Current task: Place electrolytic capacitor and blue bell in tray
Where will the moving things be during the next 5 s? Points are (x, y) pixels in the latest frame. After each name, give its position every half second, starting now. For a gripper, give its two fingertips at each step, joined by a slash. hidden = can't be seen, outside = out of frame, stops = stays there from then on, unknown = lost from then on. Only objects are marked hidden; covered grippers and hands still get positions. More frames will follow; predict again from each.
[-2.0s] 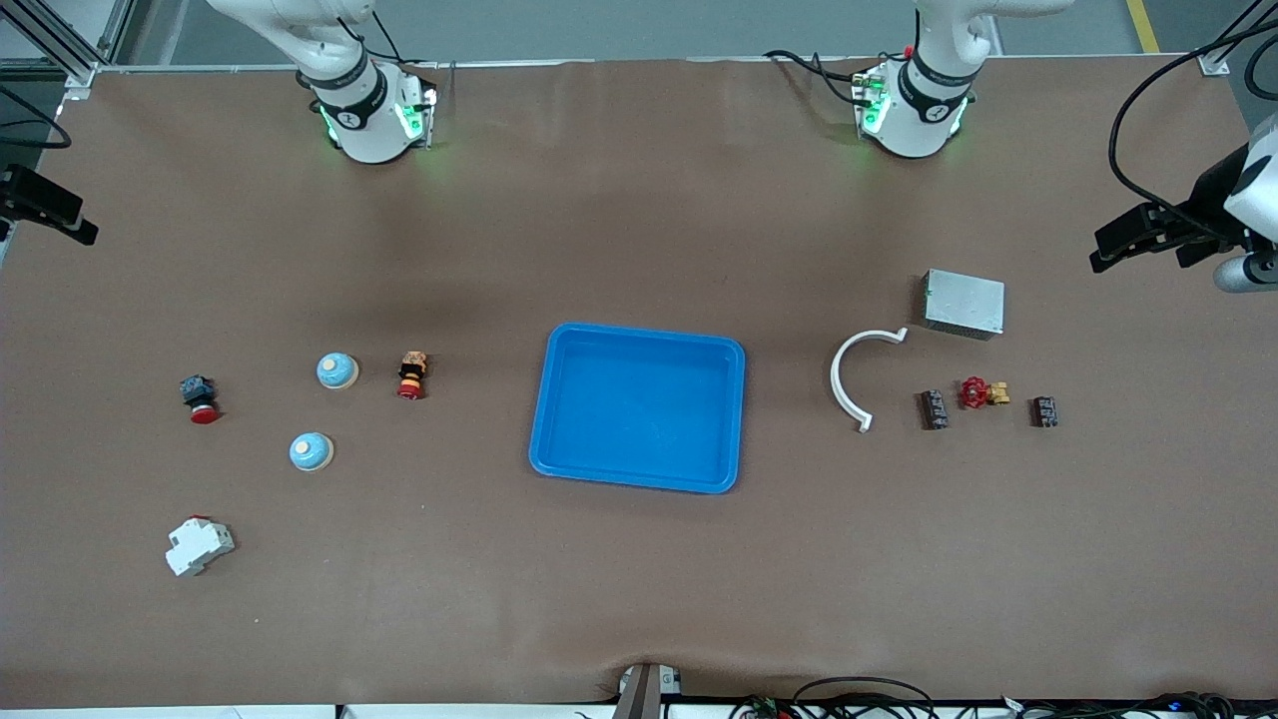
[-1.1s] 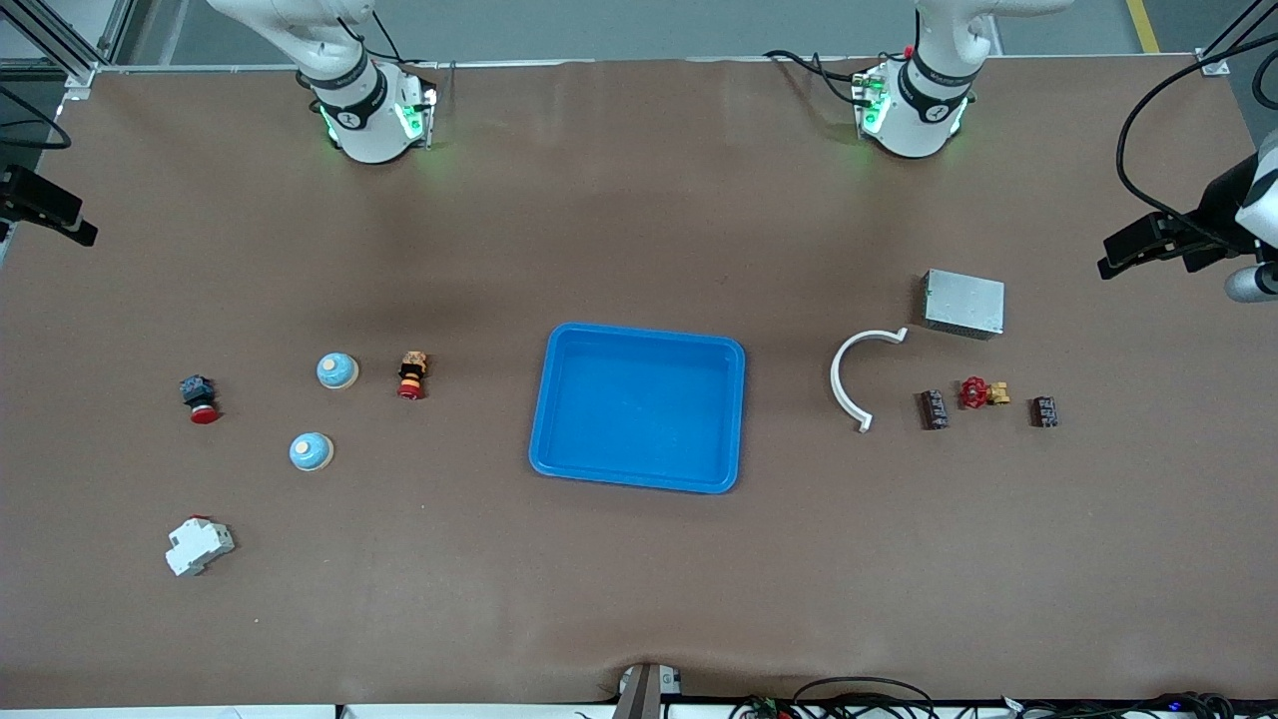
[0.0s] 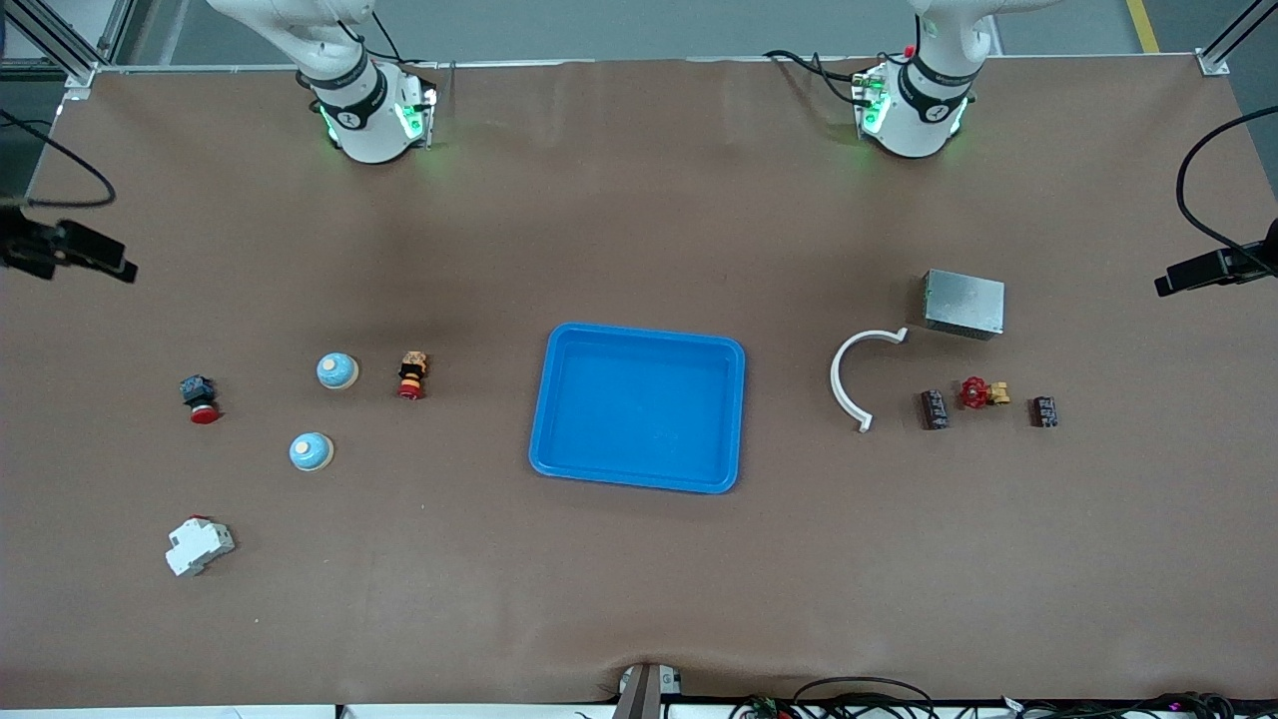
blue bell: (311, 451) (311, 451) (311, 451) (311, 451) (311, 451) (311, 451) (312, 451) (325, 449) (373, 434) (444, 402) (512, 378)
robot's left gripper: (1160, 289)/(1230, 277) (1128, 319)/(1192, 306) (1100, 361)/(1161, 351) (1074, 394)/(1132, 388) (1062, 397)/(1119, 393) (1054, 403)/(1109, 398) (1041, 404)/(1094, 400) (1034, 404)/(1087, 400) (1028, 404)/(1080, 399) (1025, 412)/(1076, 407) (1025, 416)/(1063, 411)
robot's right gripper: (58, 273)/(133, 276) (137, 363)/(201, 366) (184, 405)/(242, 408) (238, 431)/(292, 432) (266, 442)/(318, 443) (277, 446)/(327, 446) (286, 446)/(328, 446) (298, 446)/(331, 446) (352, 422)/(387, 428) (441, 380)/(475, 393) (499, 360)/(530, 377)

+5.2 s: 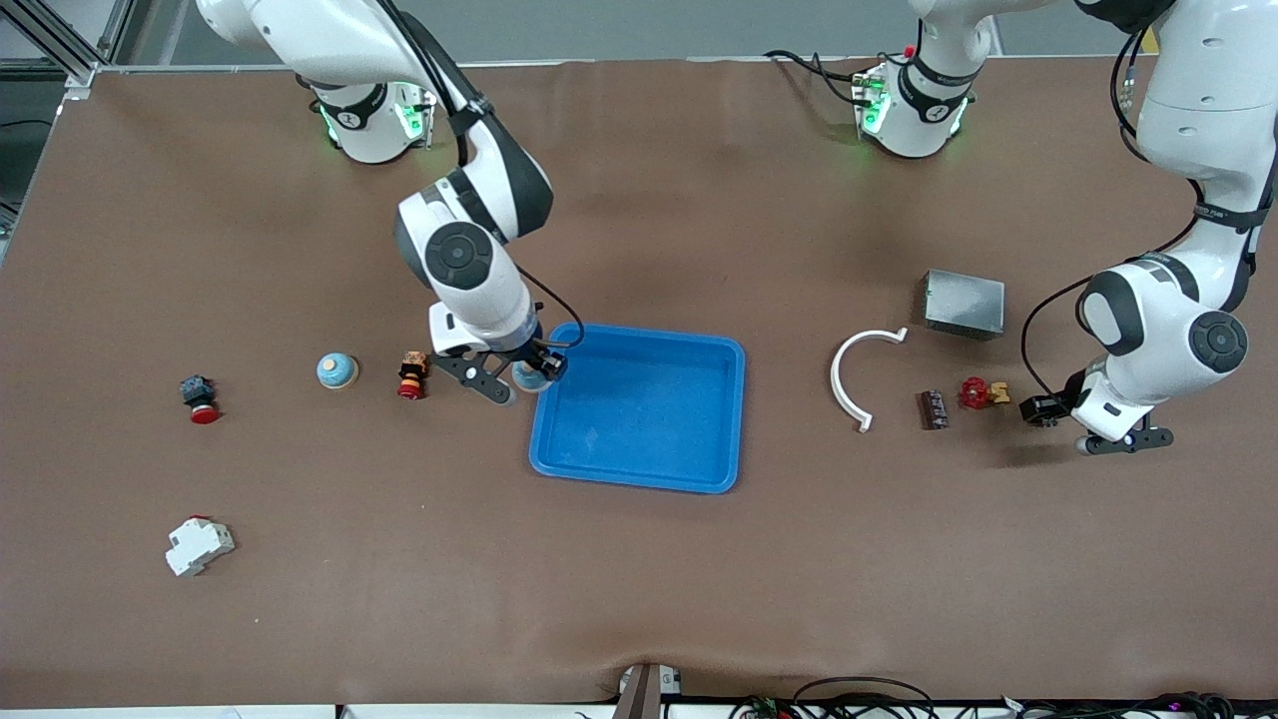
blue bell: (533, 372) (561, 374) (587, 375) stops
black electrolytic capacitor: (1044, 411) (1051, 414) (1051, 413) (1018, 395) (949, 377) (865, 357) hidden hidden hidden hidden hidden
robot's left gripper: (1031, 417)/(1058, 413) (1035, 422)/(1053, 418) (1042, 418)/(1060, 412) (1004, 402)/(1022, 394) (936, 383)/(953, 372) (848, 364)/(865, 352) (772, 380)/(788, 367) (730, 378)/(745, 365) (713, 375)/(727, 362) (692, 373)/(705, 359) (702, 379)/(714, 365)
robot's right gripper: (518, 355)/(549, 373) (550, 362)/(578, 382) (582, 359)/(608, 378) (586, 359)/(613, 377) (582, 363)/(608, 382) (579, 364)/(610, 386) (547, 366)/(591, 394) (434, 384)/(488, 400) (326, 382)/(382, 385) (285, 381)/(338, 379) (299, 370)/(350, 368)

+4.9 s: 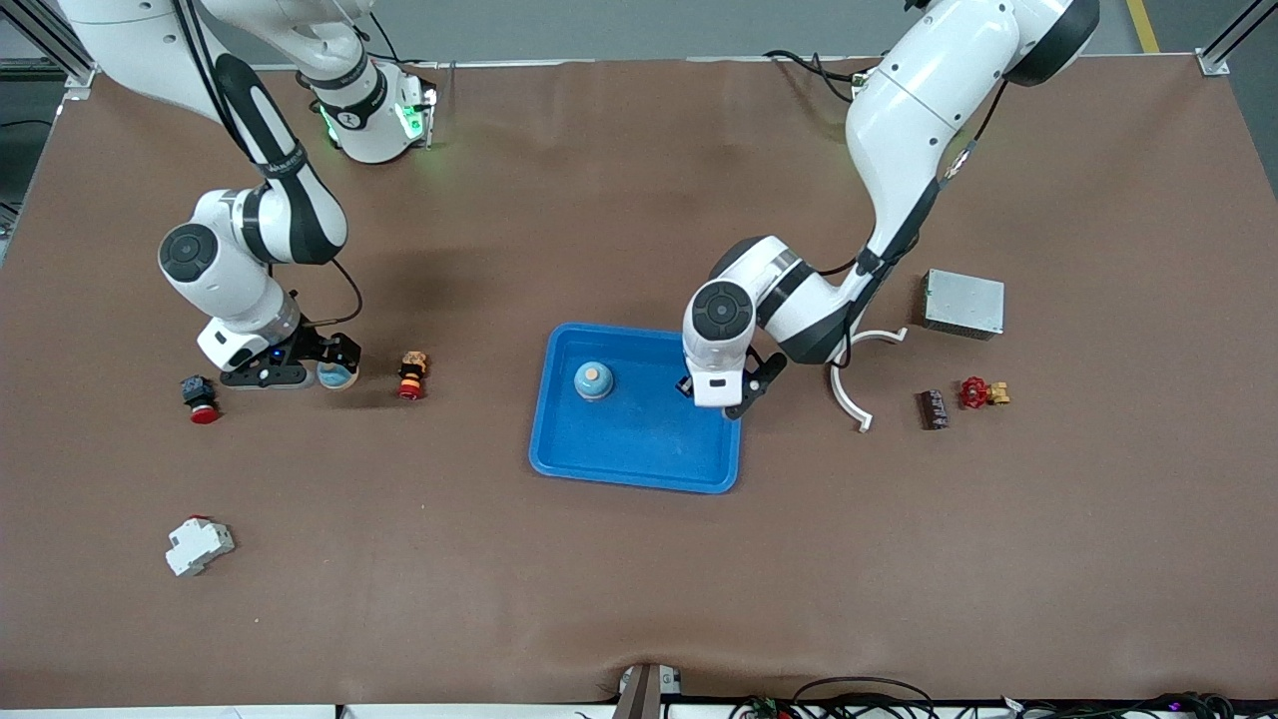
blue bell: (338, 369) (338, 369) (338, 370) (343, 373) (406, 364) (489, 366) (527, 389) (550, 417) (574, 446) stops
robot's left gripper: (701, 378)/(713, 365) (704, 380)/(716, 366) (696, 390)/(720, 362) (708, 415)/(742, 373) (764, 408)/(808, 373) (842, 410)/(897, 391) (890, 428)/(945, 413) (931, 433)/(985, 420) (905, 422)/(958, 412) (905, 419)/(955, 408) (898, 416)/(948, 405)
robot's right gripper: (299, 371)/(350, 369) (300, 368)/(350, 367) (305, 370)/(352, 369) (319, 374)/(352, 374) (383, 358)/(418, 365) (474, 351)/(507, 365) (533, 385)/(564, 403) (544, 415)/(574, 436) (558, 434)/(585, 456) stops

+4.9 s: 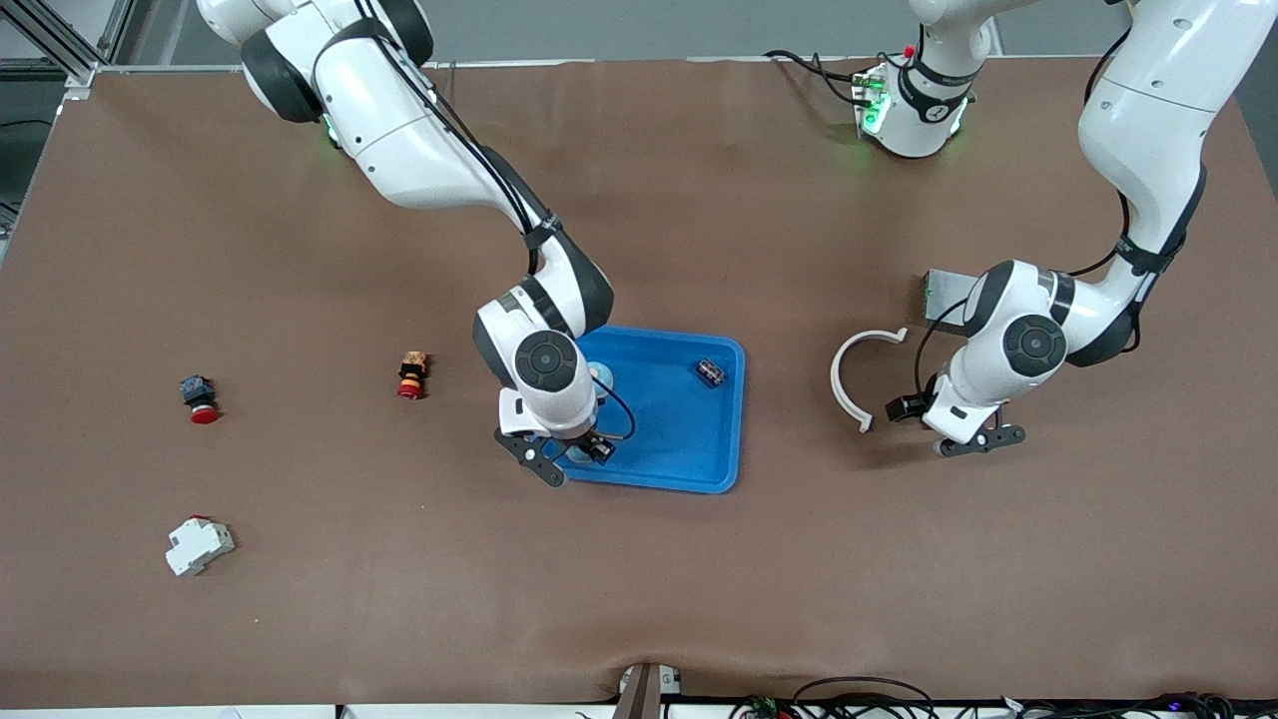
black electrolytic capacitor: hidden hidden (917, 413) (904, 409) (886, 404) (823, 414) (752, 422) (708, 433) (690, 442) stops
robot's left gripper: (899, 416)/(948, 405) (909, 416)/(941, 409) (915, 416)/(933, 411) (909, 410)/(927, 404) (879, 404)/(897, 395) (818, 412)/(835, 400) (750, 420)/(765, 406) (708, 436)/(722, 423) (688, 450)/(702, 438) stops
robot's right gripper: (567, 432)/(594, 454) (562, 419)/(604, 452) (484, 409)/(538, 434) (404, 384)/(463, 402) (244, 333)/(314, 340) (101, 270)/(181, 265) outside/(86, 237) outside/(64, 240) outside/(82, 235) (4, 233)/(92, 234) (9, 234)/(95, 235)

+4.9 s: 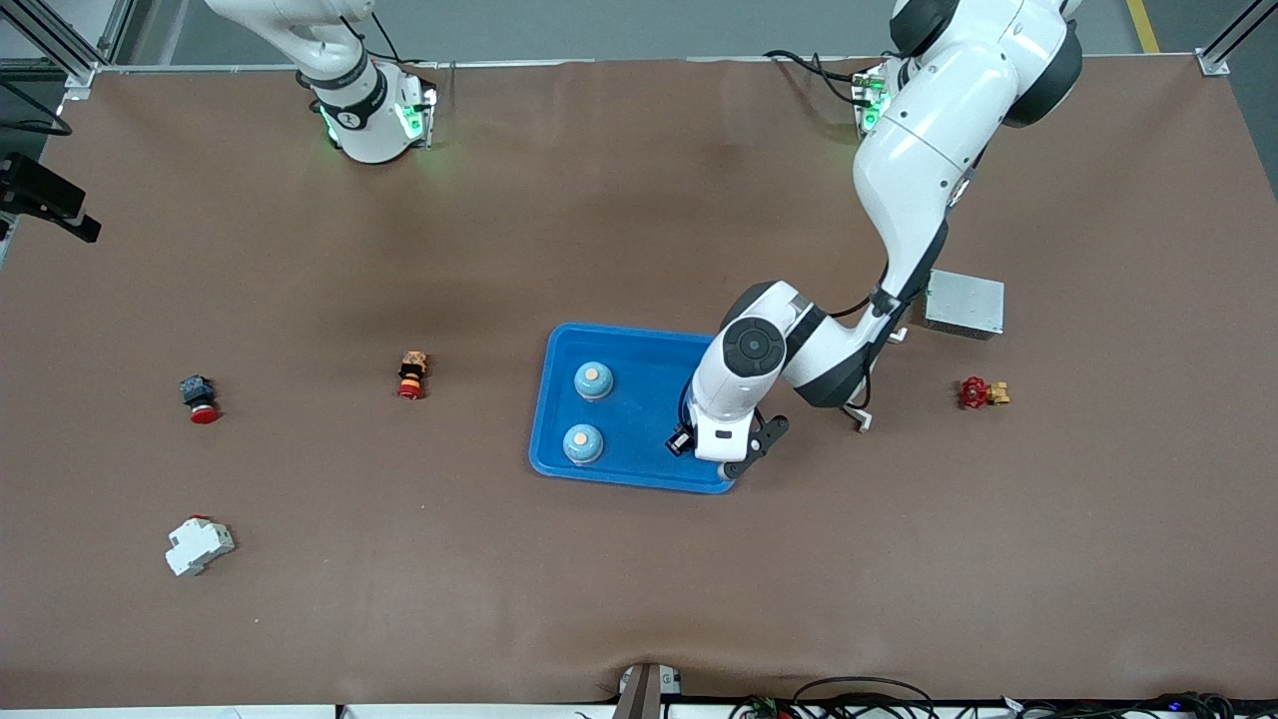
robot's left gripper: (683, 445)/(697, 433) (690, 446)/(703, 434) (688, 450)/(709, 430) (685, 455)/(722, 419) (730, 432)/(774, 397) (793, 413)/(846, 387) (869, 406)/(920, 385) (900, 410)/(951, 391) (938, 421)/(990, 400) (963, 427)/(1015, 406) (1003, 419)/(1059, 407)
robot's right gripper: (9, 234)/(95, 235) (1, 236)/(88, 238) outside/(80, 245) outside/(83, 248) outside/(84, 253) (0, 250)/(84, 254) outside/(81, 253) outside/(76, 255) stops

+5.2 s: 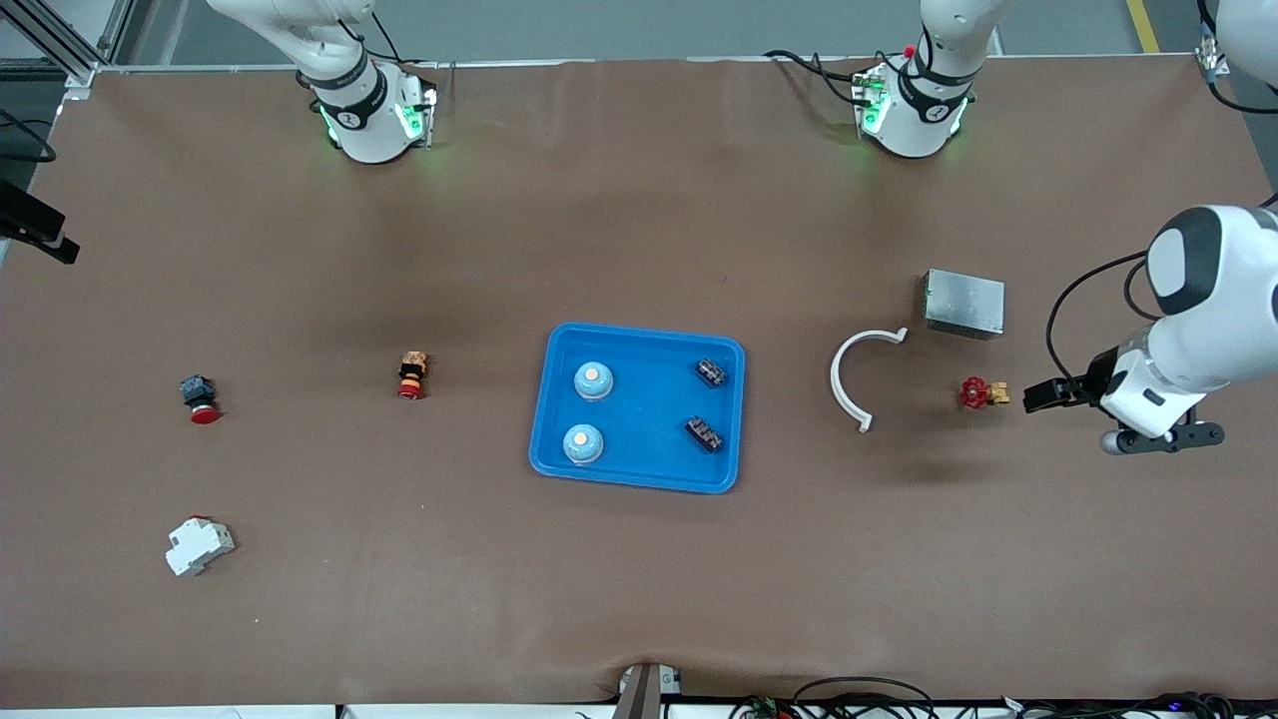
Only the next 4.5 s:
robot's left gripper: (1029, 407)/(1087, 401) (1056, 381)/(1120, 373) (1096, 355)/(1168, 343) (1123, 345)/(1199, 336) (1140, 324)/(1220, 315) (1124, 327)/(1201, 319) (1110, 331)/(1188, 324) (1106, 331)/(1184, 325) (1112, 331)/(1190, 324) (1118, 330)/(1196, 322)

